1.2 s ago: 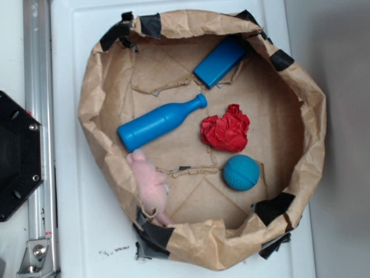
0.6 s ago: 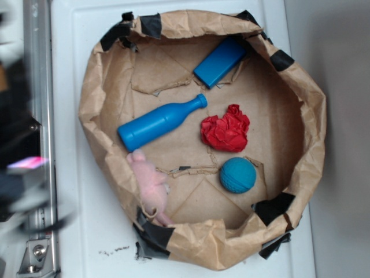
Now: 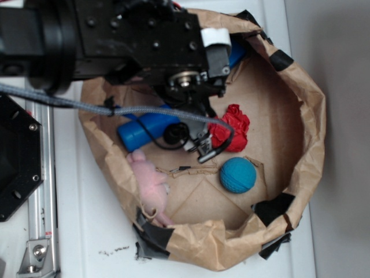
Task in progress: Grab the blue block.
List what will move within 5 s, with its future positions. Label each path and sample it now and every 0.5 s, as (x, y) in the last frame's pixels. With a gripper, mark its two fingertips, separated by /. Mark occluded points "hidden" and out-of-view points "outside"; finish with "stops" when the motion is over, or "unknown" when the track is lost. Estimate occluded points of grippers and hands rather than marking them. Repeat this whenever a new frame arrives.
red crumpled paper: (226, 130) (226, 130) (226, 130) (224, 132) (220, 135) (211, 133) (206, 136) (206, 136) (206, 136) (206, 136) (202, 169)
teal rubber ball: (238, 175) (238, 175) (238, 175) (238, 175) (238, 175) (238, 175) (238, 175) (238, 175) (238, 175) (238, 175) (235, 190)
black robot gripper: (203, 141)/(182, 90) (199, 127)/(174, 78) (211, 109)/(186, 58) (235, 109)/(210, 59) (246, 119)/(224, 72) (229, 109)/(208, 61) (209, 106)/(191, 56) (233, 100)/(213, 50) (241, 100)/(221, 51) (238, 103)/(221, 57) (220, 148)/(212, 107)

